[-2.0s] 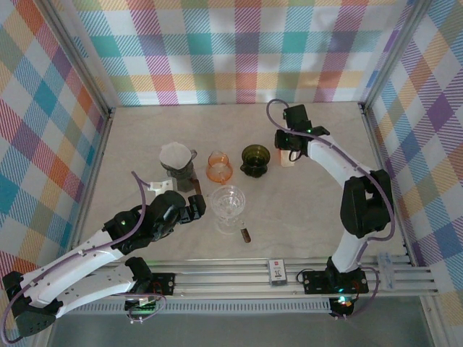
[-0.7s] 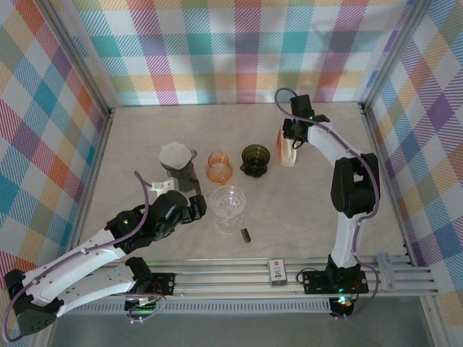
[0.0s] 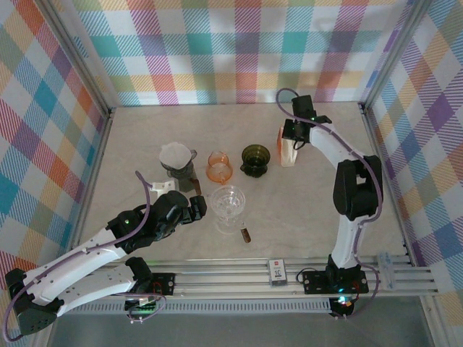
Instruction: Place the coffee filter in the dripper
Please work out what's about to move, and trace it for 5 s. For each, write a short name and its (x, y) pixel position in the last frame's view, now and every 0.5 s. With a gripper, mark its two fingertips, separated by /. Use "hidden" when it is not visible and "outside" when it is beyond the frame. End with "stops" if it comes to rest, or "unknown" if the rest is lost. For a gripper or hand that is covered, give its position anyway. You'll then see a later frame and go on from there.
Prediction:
white paper coffee filter: (290, 148) (297, 145) (296, 145) (270, 171) (243, 197) (238, 197) (229, 201) stops
robot's left gripper: (174, 207)/(200, 201) (174, 207)/(200, 201) (175, 207)/(202, 201) (175, 203)/(202, 198) (175, 203)/(202, 198) (170, 204)/(197, 199) (169, 205)/(196, 200) (169, 205)/(196, 200) (187, 199)/(208, 197) (193, 201)/(209, 199) (194, 200)/(210, 199)
robot's right gripper: (293, 132)/(293, 132) (302, 134)/(302, 134) (304, 132)/(305, 132) (272, 161)/(272, 160) (249, 186)/(249, 186) (230, 191)/(230, 190) (222, 203)/(223, 202) (218, 209)/(227, 200) (233, 193)/(248, 183) (239, 197)/(254, 189) (234, 196)/(252, 186)

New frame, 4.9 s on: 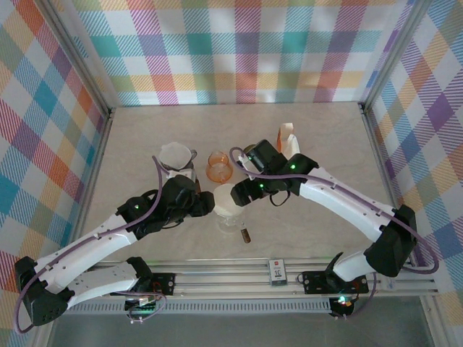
robot's left gripper: (193, 200)/(210, 199) (194, 201)/(210, 199) (195, 200)/(211, 199) (193, 199)/(214, 196) (197, 201)/(211, 199) (196, 201)/(211, 199) (196, 201)/(211, 199) (196, 201)/(211, 199) (194, 201)/(213, 198) (184, 194)/(209, 189) (173, 195)/(199, 189)
robot's right gripper: (236, 197)/(254, 187) (228, 204)/(245, 193) (228, 208)/(245, 196) (228, 207)/(245, 196) (229, 207)/(246, 196) (227, 203)/(244, 192) (228, 206)/(245, 195) (229, 194)/(248, 183) (248, 203)/(267, 191) (253, 228)/(269, 217) (243, 234)/(254, 223)

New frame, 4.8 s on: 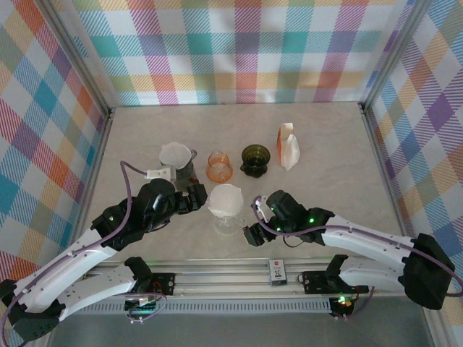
white paper coffee filter: (226, 200) (224, 199) (221, 196) (212, 188) (201, 182) (193, 178) stops
clear glass dripper: (226, 203) (224, 202) (221, 199) (212, 191) (201, 185) (193, 181) stops
clear carafe with wooden handle: (229, 221) (228, 220) (225, 218) (217, 210) (209, 204) (203, 200) stops
robot's left gripper: (176, 194)/(202, 189) (171, 195)/(197, 189) (165, 196)/(191, 190) (160, 196)/(186, 190) (158, 197)/(184, 191) (158, 196)/(184, 190) (159, 196)/(186, 190) (162, 195)/(190, 189) (160, 195)/(186, 188) stops
robot's right gripper: (246, 235)/(259, 224) (239, 232)/(248, 222) (236, 228)/(243, 220) (225, 221)/(233, 213) (213, 214)/(220, 205) (208, 211)/(216, 201) (223, 216)/(235, 205) (225, 164)/(238, 162) (223, 159)/(233, 158) (227, 158)/(230, 158) (230, 158)/(230, 158)

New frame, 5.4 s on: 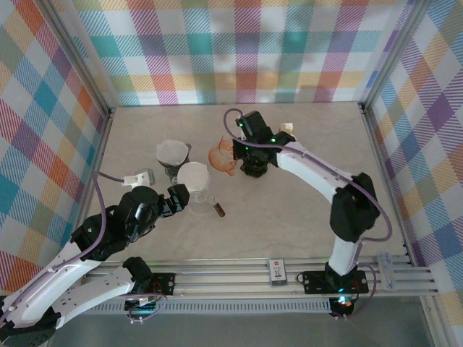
orange glass pitcher: (224, 156) (248, 190) (253, 218) stops
dark green dripper: (255, 160) (255, 160) (255, 160) (255, 160) (255, 160) (255, 160) (254, 160) (254, 160) (257, 163) (253, 187) (250, 203)
robot's right gripper: (238, 147)/(238, 147) (263, 179)/(264, 179) (263, 205)/(263, 205) (258, 210)/(263, 208) (254, 196)/(271, 190) (260, 160)/(276, 163) (263, 157)/(270, 159) (264, 157)/(265, 158) (270, 152)/(272, 152) (267, 184)/(268, 184) (262, 196)/(263, 196)

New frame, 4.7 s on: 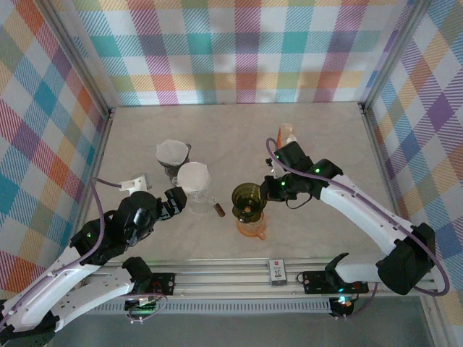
white paper coffee filter: (290, 152) (290, 152) (290, 152) (290, 152) (290, 152) (290, 152) (292, 154) (293, 156) (283, 153) (269, 177) (258, 202)
robot's right gripper: (261, 195)/(263, 195) (263, 199)/(264, 199) (264, 200)/(265, 200) (260, 198)/(276, 197) (276, 155)/(291, 157) (284, 146)/(293, 147) (284, 146)/(290, 147) (288, 150)/(289, 150) (284, 147)/(285, 147) (273, 173)/(273, 172) (257, 199)/(258, 198)

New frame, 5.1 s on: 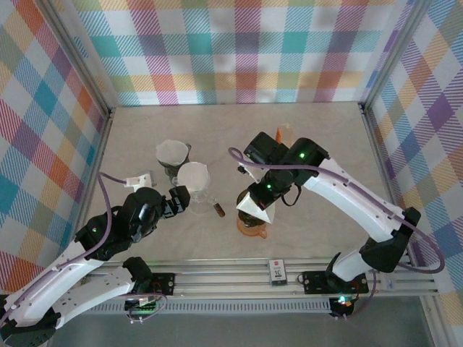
robot's left gripper: (157, 197)/(183, 190) (157, 197)/(183, 189) (158, 196)/(184, 188) (159, 196)/(185, 189) (161, 197)/(187, 190) (190, 188)/(207, 187) (228, 195)/(247, 200) (227, 201)/(240, 204) (227, 201)/(240, 204) (226, 200)/(240, 204) (218, 197)/(237, 200)
robot's right gripper: (257, 199)/(258, 198) (261, 192)/(261, 191) (254, 199)/(255, 198) (248, 208)/(248, 207) (245, 209)/(249, 204) (253, 197)/(266, 188) (267, 194)/(282, 188) (263, 193)/(279, 186) (252, 199)/(268, 191) (251, 207)/(267, 199) (252, 209)/(268, 201)

